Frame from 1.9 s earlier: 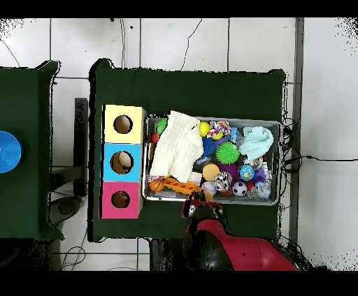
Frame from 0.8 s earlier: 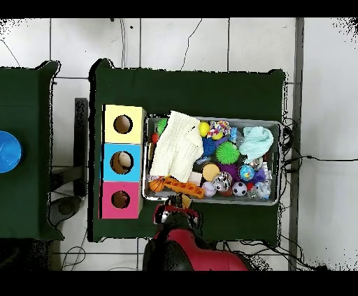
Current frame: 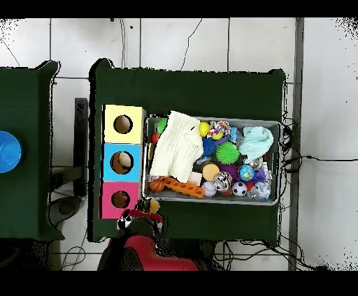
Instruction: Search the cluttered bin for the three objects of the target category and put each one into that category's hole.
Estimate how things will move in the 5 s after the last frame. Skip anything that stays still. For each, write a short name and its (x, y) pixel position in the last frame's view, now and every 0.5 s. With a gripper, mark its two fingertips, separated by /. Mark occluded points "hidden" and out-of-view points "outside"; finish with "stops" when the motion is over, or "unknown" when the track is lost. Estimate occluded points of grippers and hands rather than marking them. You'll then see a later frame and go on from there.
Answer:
small tan plush toy: (152, 206) (142, 211) (133, 214) (131, 212) (134, 203) (131, 194) (133, 187) (138, 180) (139, 175) (132, 178) (130, 183)
gripper: (147, 201)/(147, 201) (139, 205)/(139, 205) (127, 210)/(127, 210) (129, 206)/(129, 206) (132, 195)/(132, 195) (128, 186)/(128, 186) (127, 178)/(127, 178) (138, 172)/(138, 172) (139, 166)/(139, 166) (129, 171)/(129, 171) (128, 178)/(128, 178)

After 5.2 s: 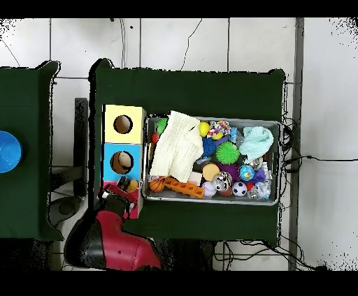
small tan plush toy: (131, 185) (130, 185) (129, 186) (128, 188) (128, 188) (126, 194) (124, 201) stops
gripper: (129, 178)/(129, 178) (129, 178)/(129, 178) (127, 179)/(127, 179) (126, 181)/(126, 181) (126, 182)/(126, 182) (123, 187)/(123, 187) (121, 198)/(121, 198) (120, 201)/(120, 201) (121, 199)/(121, 199) (123, 198)/(123, 198) (125, 197)/(125, 197)

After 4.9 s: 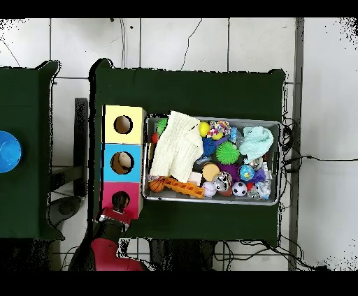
gripper: (125, 197)/(125, 197) (123, 196)/(125, 197) (122, 196)/(125, 197) (124, 197)/(124, 197) (126, 199)/(126, 199) (127, 204)/(127, 204) (127, 214)/(127, 214) (131, 216)/(131, 216) (144, 210)/(144, 210) (151, 205)/(151, 205) (152, 191)/(152, 191)

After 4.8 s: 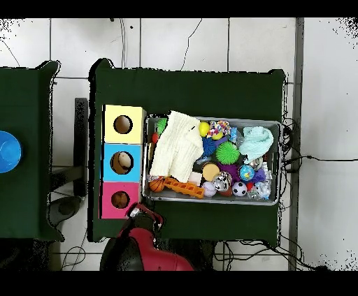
gripper: (152, 198)/(152, 198) (150, 183)/(150, 183) (153, 167)/(153, 167) (164, 155)/(164, 155) (169, 158)/(169, 158) (164, 158)/(164, 158) (162, 157)/(162, 157) (165, 157)/(165, 157) (168, 156)/(168, 156) stops

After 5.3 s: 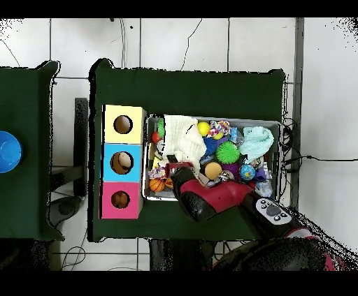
cream knitted cloth: (184, 146) (186, 145) (188, 146) (189, 147) (190, 147) stops
blue plastic bucket: (6, 152) (6, 152) (6, 152) (6, 152) (8, 154) (10, 157) stops
gripper: (172, 154)/(172, 154) (182, 149)/(182, 149) (199, 149)/(199, 149) (206, 148)/(206, 148) (206, 149)/(206, 149) (213, 147)/(213, 147) (238, 151)/(238, 151) (237, 157)/(237, 157) (220, 161)/(220, 161) (219, 169)/(219, 169) (220, 178)/(220, 178)

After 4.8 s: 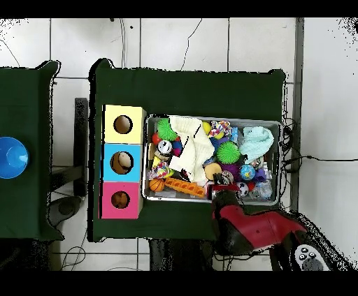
gripper: (220, 175)/(220, 175) (219, 182)/(219, 182) (220, 192)/(220, 192) (225, 201)/(225, 201) (230, 206)/(230, 206) (234, 203)/(234, 203) (235, 204)/(235, 204) (242, 206)/(242, 206) (236, 203)/(236, 203) (229, 198)/(229, 198) (239, 195)/(239, 195)

